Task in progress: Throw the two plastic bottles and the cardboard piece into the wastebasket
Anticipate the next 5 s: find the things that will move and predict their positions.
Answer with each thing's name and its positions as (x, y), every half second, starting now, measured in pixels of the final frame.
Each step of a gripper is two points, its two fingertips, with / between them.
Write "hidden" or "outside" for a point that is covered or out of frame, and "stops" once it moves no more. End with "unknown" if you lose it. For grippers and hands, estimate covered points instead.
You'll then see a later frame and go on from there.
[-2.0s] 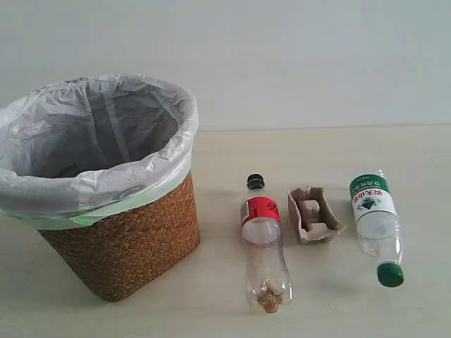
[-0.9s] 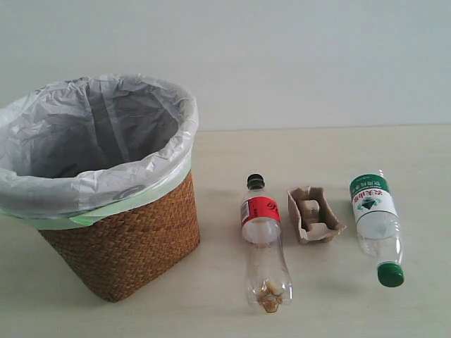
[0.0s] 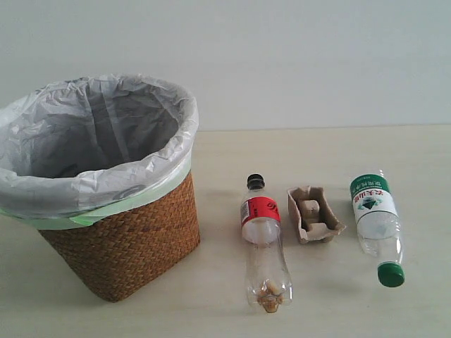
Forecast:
green-label water bottle: (377, 225) (377, 225) (377, 225) (377, 225) (377, 225) (377, 225) (376, 224) (394, 220) (412, 217) (319, 205) (200, 192)
robot's right gripper: outside outside (435, 105)/outside (369, 174)/(416, 168) (365, 202)/(409, 199) (350, 217)/(401, 217) (355, 228)/(391, 227) (362, 213)/(400, 211) (384, 207)/(429, 208) (436, 198)/outside (426, 178)/outside

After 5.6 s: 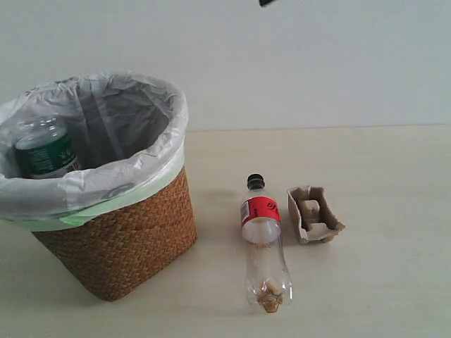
green-label water bottle: (56, 176) (71, 185) (86, 194) (97, 201) (97, 201) (97, 201) (97, 201) (97, 201) (104, 198) (121, 189) (124, 187)
brown cardboard tray piece: (314, 215) (314, 215) (314, 215) (313, 215) (324, 204) (351, 203) (401, 202) (356, 130) (216, 41) hidden hidden
robot's right gripper: outside (300, 124)/(353, 109) (292, 203)/(337, 197) (283, 221)/(325, 214) (313, 221)/(331, 217) (333, 206)/(353, 202) (393, 197)/(416, 195) (410, 176)/(433, 176) outside (282, 133)/(336, 128) (250, 225)/(298, 228)

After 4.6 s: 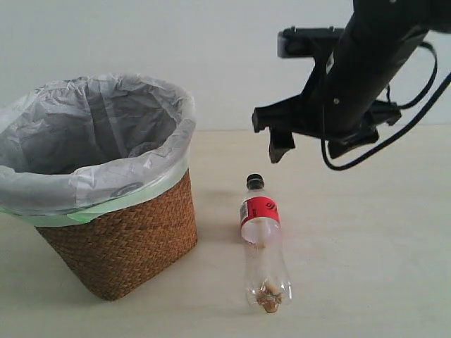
green-label water bottle: (124, 187) (124, 187) (124, 187) (124, 187) (124, 187) (124, 187) (124, 187) (127, 180) (130, 172) stops
red-label cola bottle: (264, 245) (262, 244) (260, 243) (268, 230) (333, 209) (397, 189) (154, 71) (83, 111) (75, 184) stops
robot's right gripper: (274, 157)/(326, 153) (244, 234)/(292, 236) (243, 255)/(274, 254) (252, 244)/(282, 241) (325, 204)/(359, 201) (397, 212)/(434, 214) outside (274, 26)/(314, 24) (324, 105)/(324, 105) (342, 173)/(342, 173) (349, 173)/(349, 173)

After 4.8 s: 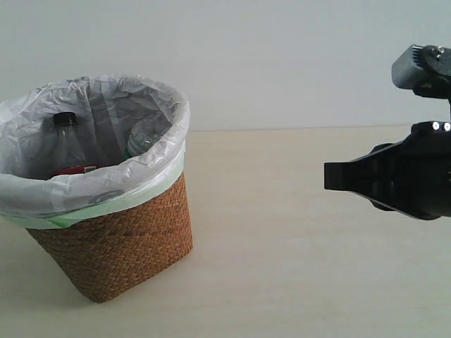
robot's right gripper: (349, 173)/(349, 173) (366, 168)/(366, 168) outside outside outside stops

